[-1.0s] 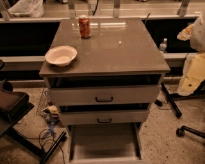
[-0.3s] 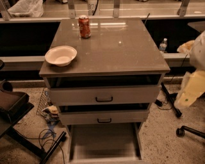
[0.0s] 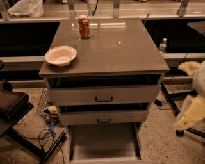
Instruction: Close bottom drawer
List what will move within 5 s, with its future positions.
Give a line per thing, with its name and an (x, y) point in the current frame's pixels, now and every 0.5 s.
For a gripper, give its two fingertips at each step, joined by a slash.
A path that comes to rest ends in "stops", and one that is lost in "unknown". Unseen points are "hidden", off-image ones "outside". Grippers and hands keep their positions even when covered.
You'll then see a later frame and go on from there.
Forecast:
white gripper with yellow fingers: (179, 68)/(176, 127) (174, 93)/(168, 148) (163, 108)/(155, 156) (160, 120)/(153, 160) (157, 132)/(151, 163) (147, 147)/(142, 163) (132, 163)/(133, 163) outside outside outside outside

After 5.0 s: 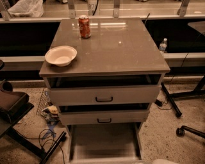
grey drawer with black handle: (105, 145) (105, 145) (105, 145) (105, 144) (105, 141) (105, 137) (105, 135) (105, 131) (104, 127) stops
white gripper with yellow fingers: outside outside outside (116, 163)/(116, 163) (113, 161)/(114, 162) (109, 158)/(110, 160) (104, 149)/(104, 152) (103, 144)/(103, 146) (100, 135)/(100, 137) (101, 137)/(101, 139) (111, 136)/(112, 138)

